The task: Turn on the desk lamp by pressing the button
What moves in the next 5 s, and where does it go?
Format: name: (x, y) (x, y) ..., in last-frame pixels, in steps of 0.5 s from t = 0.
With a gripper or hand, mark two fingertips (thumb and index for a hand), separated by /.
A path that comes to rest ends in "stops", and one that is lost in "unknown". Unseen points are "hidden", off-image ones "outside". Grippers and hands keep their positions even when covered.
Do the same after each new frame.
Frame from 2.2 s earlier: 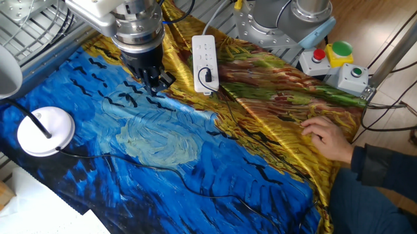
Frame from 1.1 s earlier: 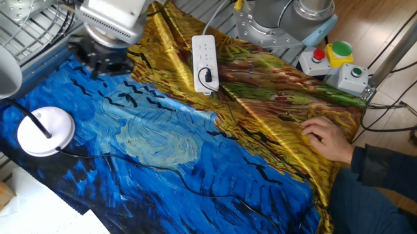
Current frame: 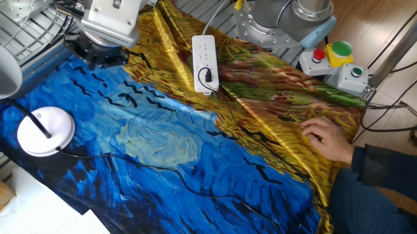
white desk lamp: (20, 104) (20, 104) (20, 104) (20, 104) (20, 104) (20, 104) (20, 104) (20, 104) (34, 105) (61, 105) (72, 108)
black power cord: (218, 196) (218, 196) (218, 196) (218, 196) (218, 196) (218, 196) (218, 196) (219, 197) (226, 197) (241, 196) (248, 198)
human hand: (309, 136)/(302, 133) (309, 136)/(302, 133) (309, 136)/(302, 133) (309, 136)/(302, 133) (309, 136)/(302, 133) (309, 136)/(302, 133) (268, 159)/(261, 148) (203, 194)/(194, 177) (213, 197)/(200, 191) (250, 199)/(236, 195) (264, 203)/(253, 198)
gripper: (96, 66)/(91, 65) (87, 60)/(83, 59) (58, 77)/(54, 76) (41, 87)/(37, 87) (36, 90)/(32, 89) (37, 88)/(33, 88) (40, 79)/(36, 78) (36, 83)/(32, 82) (32, 96)/(28, 95) (45, 97)/(41, 96) (70, 100)/(66, 99)

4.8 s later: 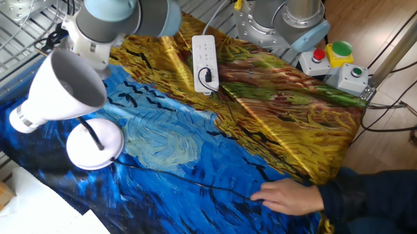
white desk lamp: (72, 108) (72, 108) (77, 108) (84, 108) (91, 109) (96, 110) (100, 110) (104, 110) stops
black power cord: (248, 198) (249, 198) (252, 199) (256, 199) (259, 198) (262, 197) (263, 197) (265, 198) (265, 197) (264, 195) (264, 190)
human hand: (263, 203)/(251, 198) (266, 203)/(256, 198) (272, 205)/(263, 202) (277, 205)/(269, 202) (283, 204)/(274, 201) (287, 203)/(278, 200) (289, 204)/(281, 201) (291, 205)/(283, 203) (292, 206)/(283, 203) (291, 206)/(283, 203) (290, 206)/(281, 201)
gripper: (61, 97)/(57, 96) (71, 104)/(67, 103) (68, 115)/(64, 114) (80, 122)/(76, 121) (91, 126)/(87, 125) (99, 130)/(96, 129) (103, 134)/(100, 133) (108, 138)/(105, 137) (106, 131)/(103, 130) (95, 108)/(91, 107) (97, 92)/(95, 90)

